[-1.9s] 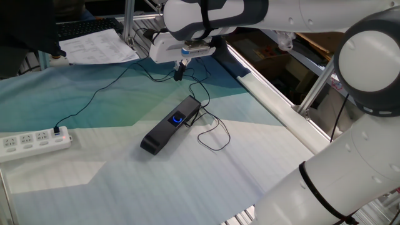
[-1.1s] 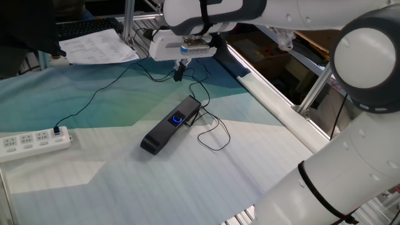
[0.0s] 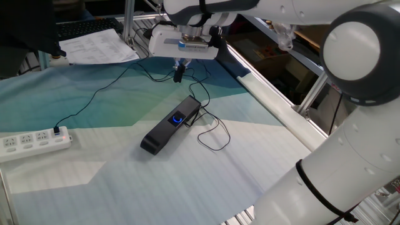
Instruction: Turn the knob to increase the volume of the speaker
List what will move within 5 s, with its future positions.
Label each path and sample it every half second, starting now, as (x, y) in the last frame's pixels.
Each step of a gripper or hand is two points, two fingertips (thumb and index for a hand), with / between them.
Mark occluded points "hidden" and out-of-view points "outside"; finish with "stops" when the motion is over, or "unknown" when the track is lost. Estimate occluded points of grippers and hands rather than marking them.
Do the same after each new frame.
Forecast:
gripper: (177, 82)/(177, 82) (177, 83)/(177, 83) (177, 82)/(177, 82) (177, 82)/(177, 82) (178, 83)/(178, 83) (179, 88)/(179, 88) (174, 94)/(174, 94) (168, 101)/(168, 101) (166, 105)/(166, 105) stops

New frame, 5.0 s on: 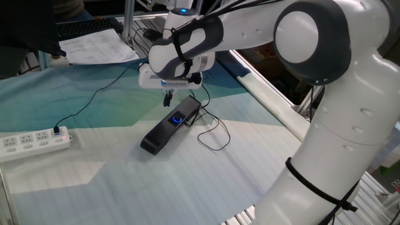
black speaker: (171, 125) (171, 125) (171, 125) (169, 121) (167, 116) stops
blue-lit volume knob: (177, 117) (177, 117) (177, 117) (175, 114) (172, 111) stops
human hand: outside outside (143, 137)/(162, 144) (137, 129)/(156, 137) (131, 121)/(149, 131) outside outside outside outside outside outside
gripper: (166, 106)/(166, 106) (170, 110)/(170, 110) (179, 114)/(179, 114) (182, 115)/(182, 115) (181, 114)/(181, 114) (179, 111)/(179, 111) (176, 108)/(176, 108) (174, 109)/(174, 109) (174, 109)/(174, 109) (174, 109)/(174, 109) (184, 108)/(162, 110)

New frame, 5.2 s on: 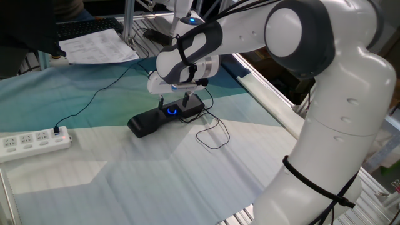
gripper: (182, 107)/(162, 109) (182, 106)/(161, 110) (181, 106)/(161, 111) (181, 108)/(161, 113) (181, 109)/(161, 113) (180, 108)/(161, 113) (180, 108)/(161, 113) (180, 108)/(161, 113) (180, 108)/(161, 113) (173, 110)/(169, 111) (173, 111)/(169, 111)

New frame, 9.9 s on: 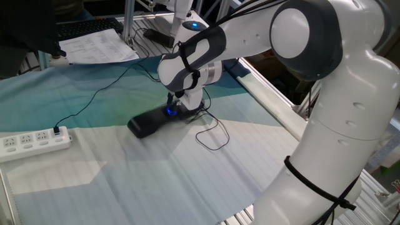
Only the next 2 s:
gripper: (173, 111)/(170, 108) (173, 111)/(170, 108) (174, 112)/(169, 105) (179, 115)/(165, 100) (181, 113)/(163, 101)

